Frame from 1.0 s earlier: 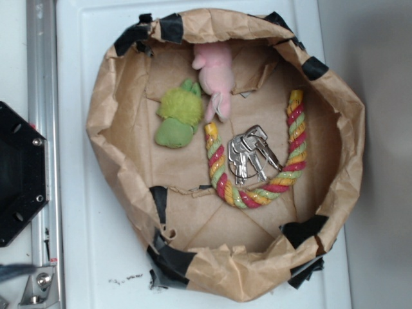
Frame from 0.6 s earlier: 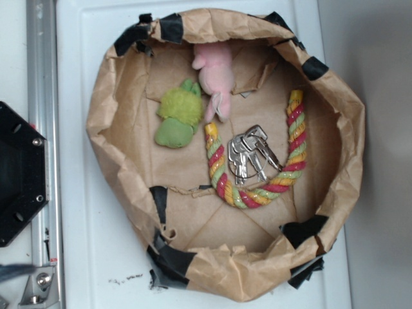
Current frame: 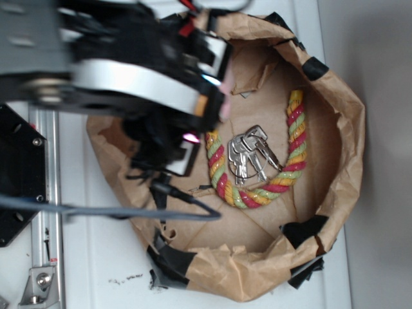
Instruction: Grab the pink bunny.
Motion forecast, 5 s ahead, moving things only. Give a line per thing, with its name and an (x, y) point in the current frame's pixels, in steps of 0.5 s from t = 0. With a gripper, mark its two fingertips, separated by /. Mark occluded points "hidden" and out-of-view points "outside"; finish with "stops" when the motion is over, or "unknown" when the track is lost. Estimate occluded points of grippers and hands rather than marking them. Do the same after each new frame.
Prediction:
pink plush bunny: (214, 79) hidden hidden hidden (200, 83) hidden hidden hidden hidden (195, 84) (196, 79)
green plush toy: hidden hidden (178, 115) (163, 109) (154, 107) hidden (154, 107) (154, 107) (150, 105) (143, 101) (142, 100)
robot's right gripper: (208, 86)/(183, 156) (234, 93)/(206, 157) (248, 80)/(215, 131) (242, 84)/(204, 123) (226, 79)/(200, 114) (227, 121)/(212, 145) (220, 102)/(199, 136) (222, 76)/(186, 128) (229, 79)/(194, 125) (209, 53)/(182, 99) (198, 41)/(181, 82)

